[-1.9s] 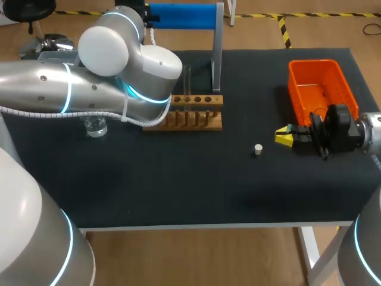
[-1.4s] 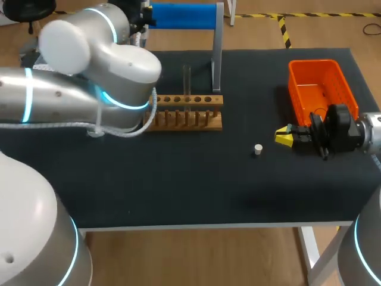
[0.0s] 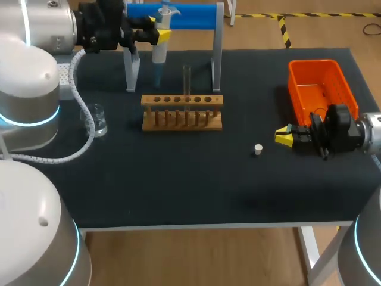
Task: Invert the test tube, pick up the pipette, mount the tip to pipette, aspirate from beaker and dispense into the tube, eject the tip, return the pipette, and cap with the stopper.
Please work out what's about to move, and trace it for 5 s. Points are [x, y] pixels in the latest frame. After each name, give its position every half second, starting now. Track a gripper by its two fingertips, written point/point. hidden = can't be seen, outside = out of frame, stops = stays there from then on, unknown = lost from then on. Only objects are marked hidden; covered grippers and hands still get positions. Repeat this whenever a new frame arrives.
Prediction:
white and blue pipette: [161, 41] [190, 50] [207, 48] [209, 44] [214, 36] [219, 33] stops
translucent blue pipette tip: [286, 134] [286, 134] [286, 134] [286, 134] [286, 134] [286, 134] [286, 134] [283, 133] [265, 126] [247, 120] [233, 116]
robot's left gripper: [166, 25]/[170, 31] [197, 35]/[200, 42] [213, 34]/[216, 40] [216, 28]/[218, 35] [222, 19]/[223, 26] [228, 14]/[229, 21] stops
robot's right gripper: [273, 137]/[273, 136] [273, 137]/[273, 136] [273, 137]/[273, 136] [273, 137]/[273, 136] [273, 137]/[273, 136] [273, 137]/[273, 136] [273, 137]/[273, 136] [273, 137]/[273, 136] [262, 134]/[262, 132] [237, 125]/[237, 123] [216, 119]/[216, 117]

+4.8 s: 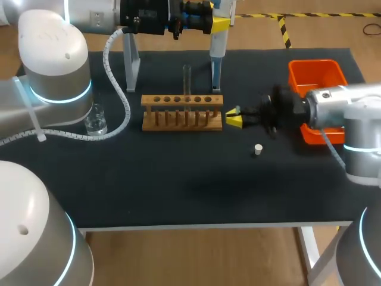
translucent blue pipette tip: [236, 116] [227, 115] [218, 114] [212, 112] [211, 108] [212, 104] [212, 102] [213, 101] stops
robot's right gripper: [224, 120]/[224, 118] [207, 117]/[207, 116] [202, 117]/[202, 115] [200, 116]/[200, 114] [199, 112]/[199, 111] [199, 108]/[199, 106] [200, 106]/[199, 105] [200, 105]/[199, 103] [200, 103]/[199, 102] stops

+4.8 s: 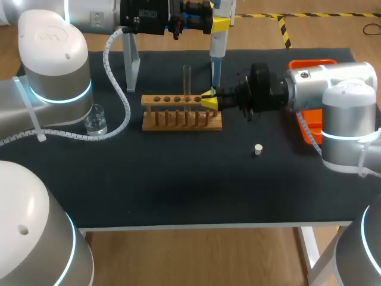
robot's right gripper: [199, 102]/[199, 100] [199, 101]/[199, 99] [201, 102]/[201, 100] [200, 101]/[200, 100] [199, 100]/[199, 99] [199, 99]/[198, 97] [198, 98]/[197, 96] [198, 97]/[198, 96] [199, 94]/[198, 92] [199, 89]/[199, 87] [203, 108]/[201, 91]

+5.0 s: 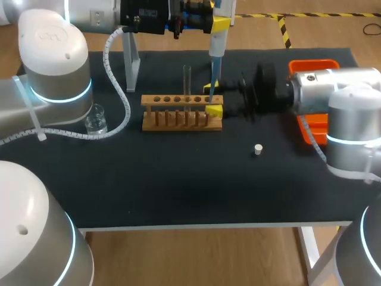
white and blue pipette: [220, 32] [220, 32] [220, 32] [202, 32] [158, 31] [117, 32] [94, 36] [70, 39] stops
translucent blue pipette tip: [211, 96] [211, 96] [211, 96] [196, 95] [158, 94] [124, 93] [106, 95] [87, 98] stops
robot's left gripper: [229, 13]/[230, 20] [229, 13]/[230, 20] [229, 13]/[230, 20] [226, 11]/[228, 18] [174, 8]/[177, 14] [113, 15]/[117, 21] [74, 22]/[78, 28] [70, 21]/[74, 26] stops
robot's right gripper: [203, 108]/[201, 91] [231, 137]/[225, 109] [244, 145]/[237, 116] [243, 145]/[237, 116] [243, 145]/[237, 116] [243, 145]/[237, 116] [243, 145]/[237, 116] [243, 145]/[236, 116] [243, 145]/[236, 116] [243, 145]/[236, 116] [210, 140]/[203, 112]

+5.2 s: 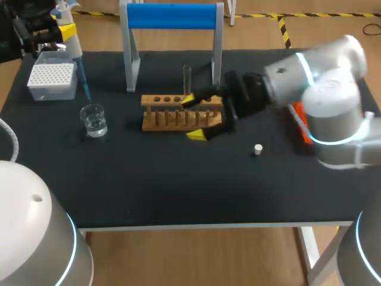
robot's left gripper: [71, 19]/[75, 25] [71, 19]/[75, 25] [71, 19]/[75, 25] [71, 19]/[75, 25] [71, 19]/[75, 25] [71, 19]/[75, 25] [71, 19]/[75, 25] [71, 19]/[75, 25] [71, 19]/[75, 25] [73, 21]/[77, 27] [73, 28]/[77, 33]
robot's right gripper: [186, 136]/[179, 108] [142, 126]/[140, 100] [130, 128]/[135, 103] [127, 131]/[136, 107] [126, 136]/[136, 112] [121, 139]/[132, 116] [119, 142]/[130, 119] stops

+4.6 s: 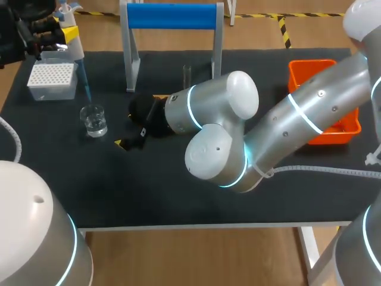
white and blue pipette: [73, 39] [74, 46] [76, 54] [78, 63] [80, 69] stops
translucent blue pipette tip: [89, 97] [90, 102] [91, 107] [93, 113] [94, 117] stops
robot's left gripper: [73, 22]/[77, 28] [74, 30]/[78, 35] [76, 38]/[80, 43] [78, 48]/[82, 53] [80, 54]/[84, 59] stops

